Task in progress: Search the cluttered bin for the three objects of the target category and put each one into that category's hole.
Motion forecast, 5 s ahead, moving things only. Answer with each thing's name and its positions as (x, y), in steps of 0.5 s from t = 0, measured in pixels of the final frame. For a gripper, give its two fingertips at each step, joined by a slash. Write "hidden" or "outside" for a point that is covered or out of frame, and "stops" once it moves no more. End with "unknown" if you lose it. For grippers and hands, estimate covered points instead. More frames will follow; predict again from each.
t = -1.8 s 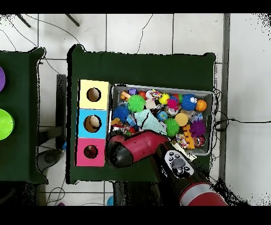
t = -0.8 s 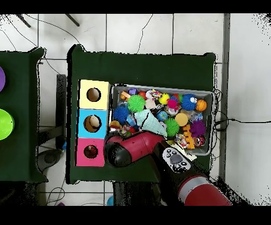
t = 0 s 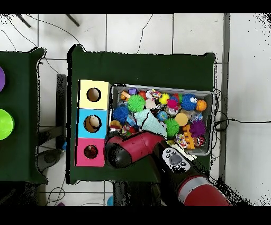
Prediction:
small figurine with yellow hat: (115, 127) (115, 125) (115, 125) (115, 124) (116, 124) (118, 122) hidden hidden hidden hidden hidden
gripper: (110, 134)/(111, 127) (110, 133)/(111, 126) (110, 130)/(110, 122) (112, 127)/(112, 120) (115, 125)/(115, 117) (119, 124)/(119, 116) (122, 120)/(122, 120) (124, 119)/(124, 119) (135, 124)/(135, 124) (139, 132)/(139, 132) (129, 142)/(129, 142)

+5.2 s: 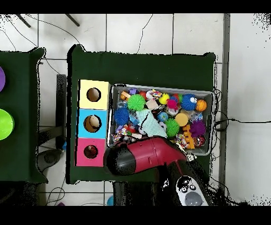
small figurine with yellow hat: hidden hidden hidden hidden hidden (86, 169) (84, 163) (84, 161) (86, 160) (89, 157) (89, 154)
gripper: (126, 146)/(126, 146) (119, 154)/(119, 154) (108, 164)/(108, 164) (100, 166)/(100, 166) (97, 168)/(97, 168) (90, 165)/(90, 165) (85, 159)/(85, 159) (85, 157)/(85, 157) (86, 157)/(86, 157) (90, 154)/(90, 154) (91, 151)/(91, 151)

